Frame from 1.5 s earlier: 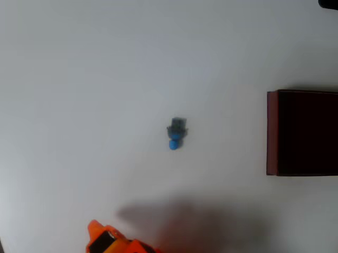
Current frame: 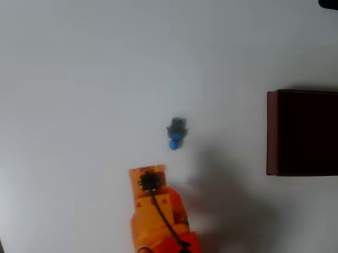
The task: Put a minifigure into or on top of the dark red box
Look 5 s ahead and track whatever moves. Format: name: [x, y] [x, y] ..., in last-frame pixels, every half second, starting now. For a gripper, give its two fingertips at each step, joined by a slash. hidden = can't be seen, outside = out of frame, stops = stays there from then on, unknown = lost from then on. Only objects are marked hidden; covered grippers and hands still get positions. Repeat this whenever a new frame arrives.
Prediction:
blue and gray minifigure: [177, 133] [177, 133] [177, 133] [177, 133] hidden hidden hidden hidden hidden hidden [296, 125]
orange robot gripper: [149, 182]/[154, 180] [160, 156]/[167, 155] [158, 139]/[178, 137] [157, 129]/[180, 129] [161, 127]/[181, 127] [166, 127]/[182, 127] [218, 123]/[233, 120] [287, 131]/[302, 125] [263, 137]/[284, 126] [176, 176]/[187, 169] [106, 207]/[109, 203]

